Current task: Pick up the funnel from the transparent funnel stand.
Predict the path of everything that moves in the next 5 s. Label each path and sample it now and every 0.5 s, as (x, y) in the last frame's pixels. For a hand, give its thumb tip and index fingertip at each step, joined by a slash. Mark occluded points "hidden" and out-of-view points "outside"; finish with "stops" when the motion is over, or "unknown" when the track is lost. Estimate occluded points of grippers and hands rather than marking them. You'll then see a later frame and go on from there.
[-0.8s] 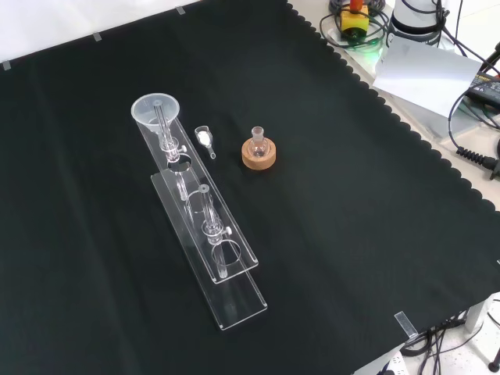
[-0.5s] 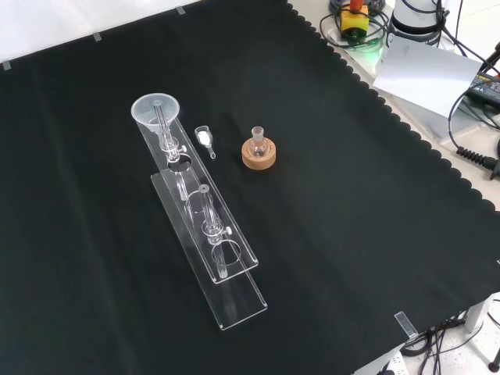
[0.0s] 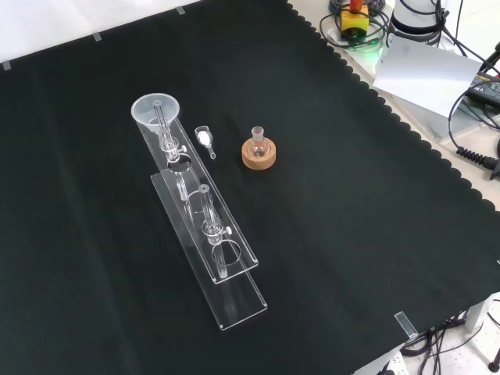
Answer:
five-fingered robot hand: outside outside outside (202, 15)/(148, 7) (180, 38)/(125, 29) (166, 62)/(107, 56) (179, 83)/(115, 82) (189, 101)/(117, 102) (195, 109)/(121, 113) (195, 111)/(122, 119) (193, 112)/(120, 122)

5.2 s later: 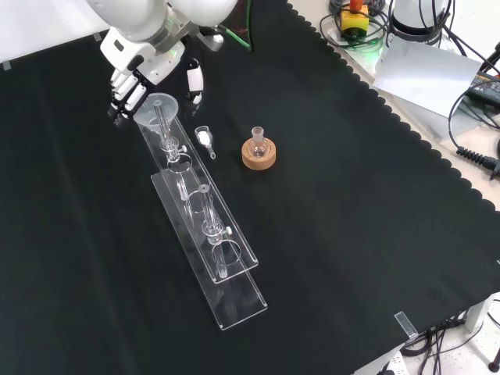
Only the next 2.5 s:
five-fingered robot hand: (192, 112)/(119, 123) (190, 114)/(117, 126) (188, 115)/(115, 128) (189, 115)/(120, 129) (192, 113)/(126, 125) (195, 111)/(130, 120)

